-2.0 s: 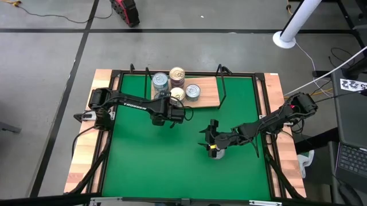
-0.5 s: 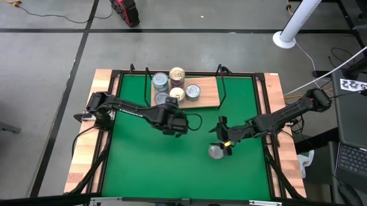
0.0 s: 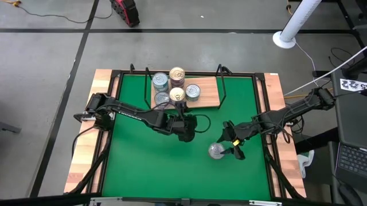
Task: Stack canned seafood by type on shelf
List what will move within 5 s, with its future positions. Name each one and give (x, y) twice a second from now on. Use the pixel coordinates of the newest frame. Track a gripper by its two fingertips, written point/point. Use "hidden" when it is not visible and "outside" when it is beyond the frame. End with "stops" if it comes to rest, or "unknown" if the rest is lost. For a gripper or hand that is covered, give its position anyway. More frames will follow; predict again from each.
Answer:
pink-labelled can with silver lid: (216, 151) (216, 151) (215, 150) (214, 148) (213, 147) (210, 146) (210, 144) (208, 140) (202, 138) (198, 135) (196, 133)
robot's left gripper: (192, 111)/(193, 121) (195, 115)/(196, 125) (195, 115)/(196, 125) (195, 115)/(196, 125) (195, 115)/(196, 125) (195, 115)/(196, 125) (195, 115)/(196, 125) (196, 126)/(194, 137) (194, 136)/(192, 147) (195, 137)/(192, 147) (192, 132)/(189, 141)
robot's right gripper: (220, 153)/(217, 143) (230, 162)/(225, 153) (228, 162)/(222, 152) (225, 158)/(220, 148) (223, 154)/(219, 147) (219, 152)/(217, 148) (214, 150)/(214, 150) (211, 146)/(211, 146) (203, 144)/(203, 144) (198, 140)/(198, 140) (195, 137)/(195, 137)

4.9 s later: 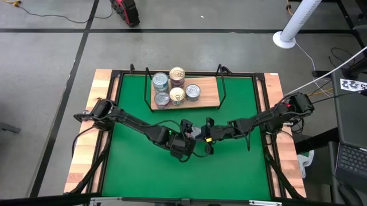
pink-labelled can with silver lid: (196, 133) (196, 133) (196, 133) (196, 133) (183, 119) (173, 108) hidden hidden hidden hidden hidden
robot's left gripper: (192, 132)/(189, 141) (192, 131)/(189, 139) (194, 130)/(191, 138) (192, 133)/(191, 137) (184, 127)/(183, 131) (169, 104)/(169, 109) (160, 95)/(160, 100) (159, 93)/(159, 99) (159, 95)/(159, 103) (162, 93)/(162, 102) (162, 95)/(161, 103)
robot's right gripper: (196, 138)/(196, 138) (195, 136)/(195, 136) (194, 136)/(194, 136) (194, 138)/(194, 136) (197, 140)/(197, 135) (210, 132)/(210, 126) (226, 123)/(225, 117) stops

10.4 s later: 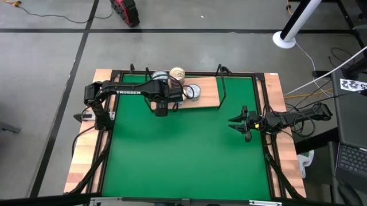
robot's left gripper: (164, 94)/(164, 103) (163, 93)/(164, 102) (163, 95)/(164, 104) (164, 96)/(165, 105) (166, 92)/(167, 101) (164, 86)/(165, 96) (149, 94)/(150, 103) (147, 105)/(147, 114) stops

